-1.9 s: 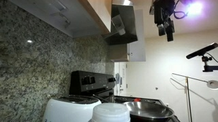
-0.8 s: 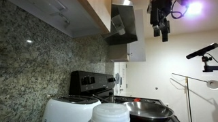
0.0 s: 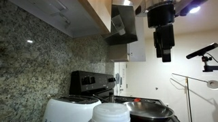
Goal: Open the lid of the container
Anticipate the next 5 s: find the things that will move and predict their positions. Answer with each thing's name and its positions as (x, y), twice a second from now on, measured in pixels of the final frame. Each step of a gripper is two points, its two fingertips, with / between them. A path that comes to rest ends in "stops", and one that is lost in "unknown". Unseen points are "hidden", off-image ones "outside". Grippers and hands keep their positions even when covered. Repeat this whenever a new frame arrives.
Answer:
gripper: (160, 58)/(166, 62) (161, 61)/(183, 71) (159, 67)/(196, 83) (149, 65)/(179, 76) (138, 69)/(169, 82) (125, 77)/(156, 98) (107, 72)/(119, 93) (106, 85)/(114, 108) (101, 89)/(106, 113) (102, 88)/(105, 110) (107, 90)/(111, 112)

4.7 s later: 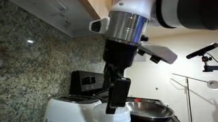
gripper: (105, 90)/(109, 112) (107, 90)/(111, 112) (105, 94)/(112, 121) (105, 93)/(111, 120) (108, 91)/(113, 116) (107, 89)/(112, 111) (105, 82)/(109, 102) (109, 89)/(115, 111) (113, 95)/(120, 118) (111, 94)/(118, 117) (108, 89)/(114, 109)

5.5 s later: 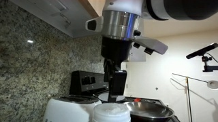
translucent round flip lid: (112, 97) (112, 92) (111, 90) (111, 88) (111, 93) (112, 98) (112, 100) (112, 100) (112, 100) stops
gripper: (107, 83)/(111, 101) (104, 68)/(108, 83) (106, 66)/(109, 80) (111, 63)/(113, 75) (119, 69)/(122, 81) (128, 82)/(133, 93) (132, 86)/(140, 99) (131, 91)/(142, 107) (127, 96)/(140, 117) (117, 94)/(129, 116) (108, 92)/(116, 117)

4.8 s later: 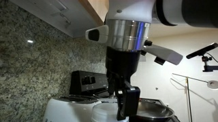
translucent round flip lid: (111, 101) (109, 101) (109, 101) (108, 101) (108, 101) (108, 102) (108, 101) (108, 101) (108, 99) (109, 97) (110, 91)
gripper: (112, 94)/(121, 118) (107, 92)/(114, 118) (104, 92)/(112, 121) (102, 83)/(107, 108) (101, 77)/(103, 99) (102, 79)/(105, 101) (100, 81)/(104, 105) (101, 82)/(105, 107) (101, 81)/(104, 103) (100, 79)/(101, 99) (100, 70)/(98, 86)

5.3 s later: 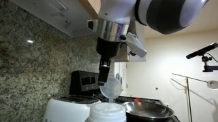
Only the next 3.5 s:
translucent round flip lid: (111, 88) (112, 89) (113, 90) (113, 93) (114, 96) stops
gripper: (103, 70)/(101, 85) (105, 72)/(103, 86) (109, 72)/(105, 83) (113, 80)/(110, 91) (121, 91)/(122, 102) (121, 90)/(122, 101) (122, 79)/(124, 88) (134, 71)/(140, 78)

